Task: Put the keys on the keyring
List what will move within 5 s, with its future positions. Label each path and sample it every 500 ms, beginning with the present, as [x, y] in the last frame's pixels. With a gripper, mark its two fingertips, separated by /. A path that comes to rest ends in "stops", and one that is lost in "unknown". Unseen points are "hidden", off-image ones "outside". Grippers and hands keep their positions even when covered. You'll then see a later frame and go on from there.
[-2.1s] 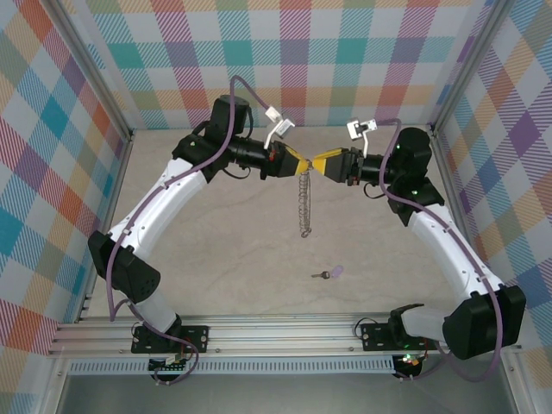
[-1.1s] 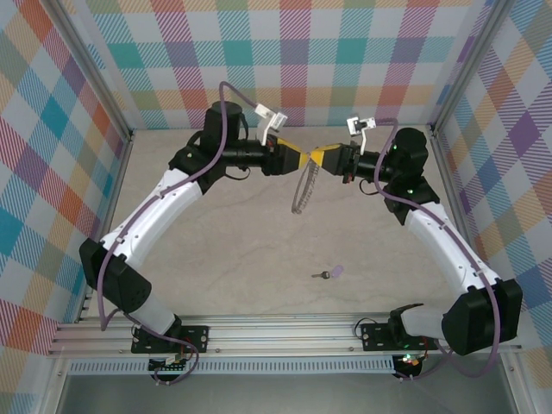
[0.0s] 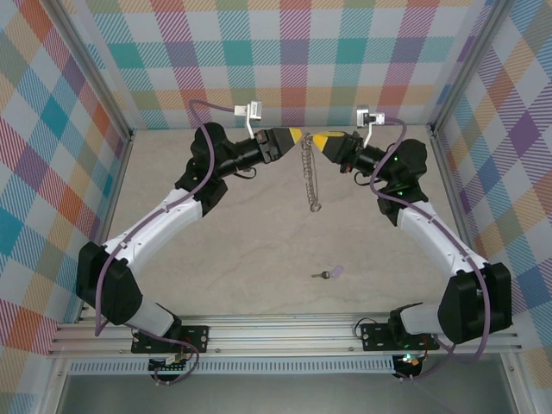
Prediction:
large metal keyring with small rings: [310, 173] [304, 165] [308, 163] [308, 165] [311, 170] [314, 176] [316, 184] [317, 191] [312, 193] stops
robot's left gripper: [298, 134]/[301, 133] [301, 137]/[304, 137] [307, 142]/[310, 142] [310, 140]/[312, 140] [312, 139]/[312, 139] [315, 144]/[315, 144] [315, 157]/[315, 157] [314, 170]/[314, 170] stops
robot's right gripper: [315, 137]/[315, 137] [314, 135]/[314, 135] [314, 135]/[314, 135] [314, 135]/[314, 135] [315, 135]/[315, 135] [324, 140]/[327, 138] [327, 152]/[330, 150] [323, 158]/[324, 156] [318, 164]/[319, 162] [317, 166]/[317, 166] [317, 166]/[317, 166]

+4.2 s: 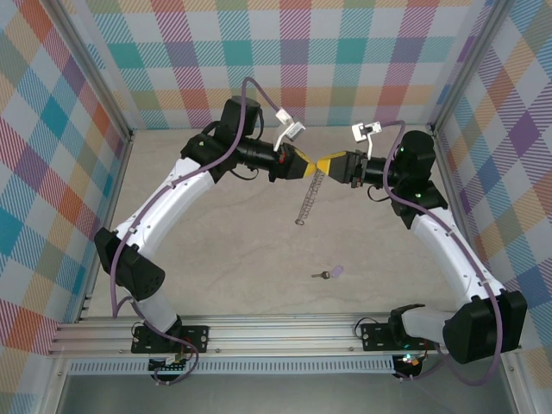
large metal keyring with small rings: [310, 193] [311, 193] [311, 193] [311, 192] [315, 179] [318, 166] [321, 161] stops
robot's left gripper: [315, 169]/[315, 170] [315, 171]/[315, 171] [315, 171]/[315, 171] [312, 157]/[319, 166] [302, 147]/[309, 149] [307, 134]/[310, 135] [312, 132]/[314, 132] [318, 136]/[320, 136] stops
robot's right gripper: [318, 164]/[318, 163] [317, 166]/[317, 166] [317, 166]/[317, 166] [318, 161]/[318, 161] [324, 147]/[325, 147] [329, 133]/[329, 133] [329, 128]/[329, 128] stops

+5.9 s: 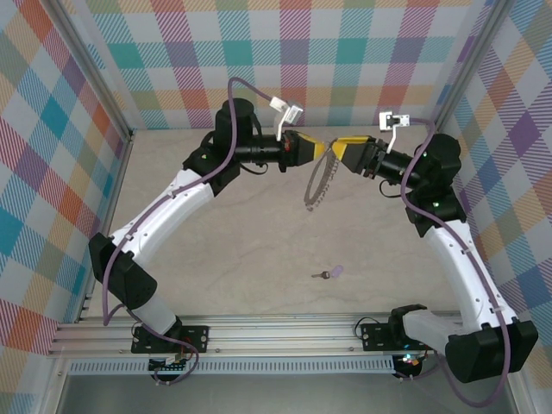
large metal keyring with small rings: [323, 176] [323, 190] [324, 191] [323, 194] [323, 191] [324, 179] [330, 161] [329, 159] [327, 161] [325, 161] [329, 154]
robot's left gripper: [324, 149]/[324, 149] [323, 167]/[323, 167] [323, 169]/[323, 169] [323, 167]/[323, 167] [322, 162]/[324, 165] [303, 139]/[318, 146] [311, 128]/[316, 129] [321, 131]/[324, 131] [323, 129]/[326, 129] [327, 132]/[330, 132] [329, 130]/[330, 130]
robot's right gripper: [335, 145]/[338, 141] [330, 159]/[332, 155] [327, 161]/[329, 158] [326, 165]/[327, 163] [327, 162]/[327, 162] [331, 147]/[331, 147] [337, 129]/[337, 129] stops

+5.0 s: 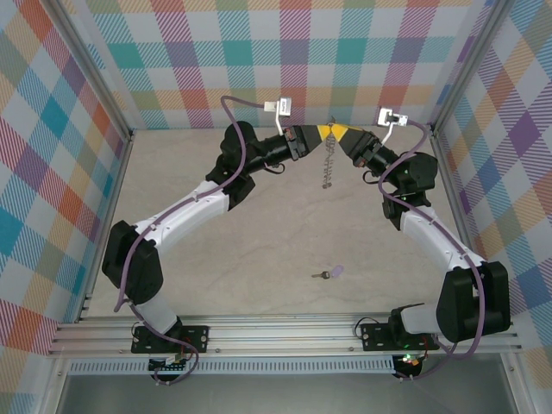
large metal keyring with small rings: [329, 154] [334, 166] [329, 185] [329, 188] [328, 191] [328, 194] [325, 192] [326, 176] [330, 168] [329, 162] [329, 159]
robot's left gripper: [329, 130]/[330, 130] [331, 141]/[331, 141] [329, 155]/[329, 155] [327, 165]/[327, 165] [327, 166]/[327, 166] [327, 167]/[327, 167] [326, 164]/[326, 164] [303, 141]/[310, 146] [309, 129]/[313, 131] [320, 132]/[324, 133] [325, 135]/[329, 136]
robot's right gripper: [333, 127]/[333, 127] [338, 140]/[340, 139] [339, 153]/[342, 149] [335, 163]/[336, 159] [334, 166]/[335, 163] [333, 168]/[334, 165] [332, 163]/[332, 163] [336, 152]/[336, 152] [340, 134]/[340, 134] stops

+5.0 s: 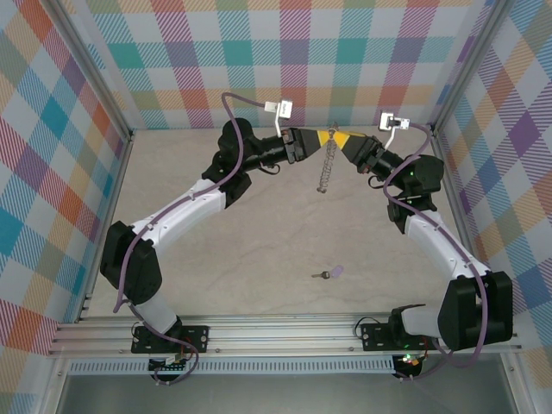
large metal keyring with small rings: [329, 159] [325, 162] [323, 167] [328, 160] [326, 167] [322, 178] [317, 184] [321, 192] [305, 194] [289, 197] [289, 197]
robot's left gripper: [326, 135]/[329, 135] [328, 131]/[330, 132] [328, 132]/[331, 133] [329, 134]/[330, 135] [329, 134]/[329, 134] [323, 150]/[324, 150] [318, 160]/[318, 160] [317, 170]/[317, 170] [306, 170]/[306, 170] [289, 174]/[289, 174] [286, 176]/[286, 176]
robot's right gripper: [336, 134]/[336, 134] [335, 135]/[335, 135] [335, 135]/[335, 135] [335, 135]/[335, 135] [335, 135]/[335, 135] [343, 147]/[347, 144] [344, 166]/[351, 168] [345, 177]/[353, 179] [345, 202]/[354, 208] [330, 255]/[339, 261] [327, 270]/[338, 272]

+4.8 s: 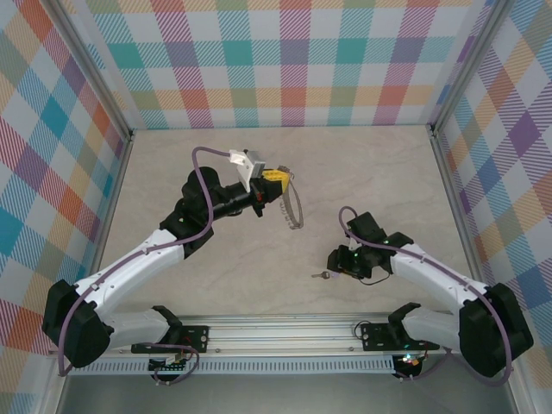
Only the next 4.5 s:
large metal keyring with small rings: [291, 198] [287, 197] [287, 198] [288, 198] [285, 197] [281, 195] stops
key with purple tag: [329, 273] [329, 273] [328, 274] [327, 274] [327, 273] [327, 273] [327, 274] [325, 262] [321, 242] [317, 222]
robot's left gripper: [287, 176]/[287, 177] [284, 174]/[284, 174] [281, 175]/[281, 175] [281, 174]/[281, 174] [278, 174]/[278, 174] [270, 172]/[271, 172] stops
robot's right gripper: [330, 267]/[340, 271] [325, 272]/[336, 274] [323, 271]/[331, 272] [321, 269]/[331, 271] [323, 270]/[333, 271] [320, 272]/[329, 273] [322, 273]/[329, 273] [325, 272]/[326, 272] [319, 252]/[319, 252] [314, 233]/[314, 233]

